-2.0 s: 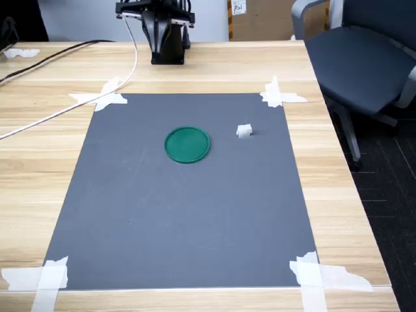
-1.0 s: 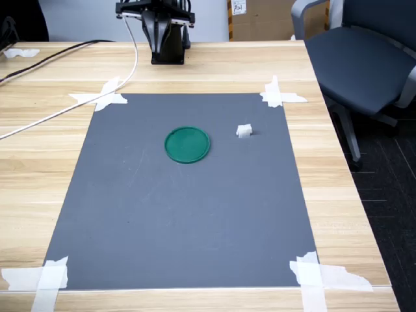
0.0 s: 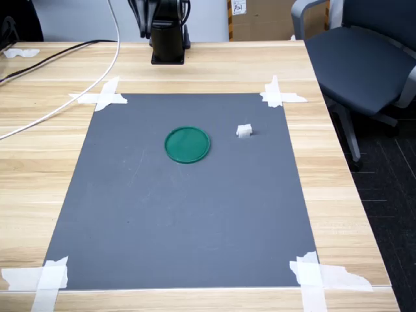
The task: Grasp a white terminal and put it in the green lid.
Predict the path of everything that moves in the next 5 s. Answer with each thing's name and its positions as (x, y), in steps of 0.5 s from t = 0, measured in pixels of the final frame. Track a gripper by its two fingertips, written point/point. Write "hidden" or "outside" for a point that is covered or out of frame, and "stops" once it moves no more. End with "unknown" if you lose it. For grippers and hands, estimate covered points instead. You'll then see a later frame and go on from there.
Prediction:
gripper: (148, 40)/(148, 40) (143, 45)/(143, 45) (186, 35)/(186, 35) (212, 22)/(212, 22) (240, 32)/(240, 32) (231, 58)/(223, 67) (256, 52)/(244, 67) (246, 76)/(241, 96) (247, 95)/(246, 117) (247, 109)/(249, 133) (241, 116)/(245, 140)

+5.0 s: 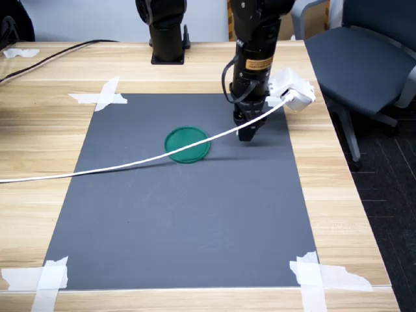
white terminal: (244, 131) hidden hidden (244, 130) (246, 126) (256, 116) (238, 108) (199, 107) (182, 106) (178, 122) (187, 135)
gripper: (241, 116)/(245, 140) (239, 118)/(244, 142) (239, 119)/(244, 144) (244, 123)/(246, 138) (245, 128)/(245, 132) (255, 118)/(255, 122) (244, 110)/(242, 114) (200, 109)/(196, 113) (183, 103)/(179, 107) (180, 123)/(176, 126) (184, 132)/(180, 137)

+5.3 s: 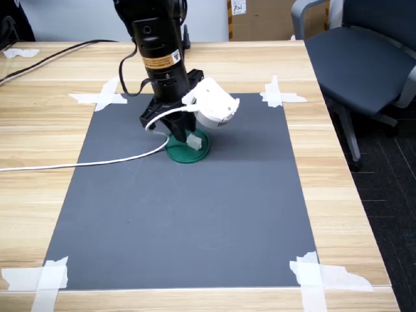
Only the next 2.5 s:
gripper: (192, 128)/(181, 140) (192, 119)/(179, 131) (179, 69)/(177, 70) (165, 21)/(164, 21) (146, 40)/(146, 40) (154, 61)/(154, 61)

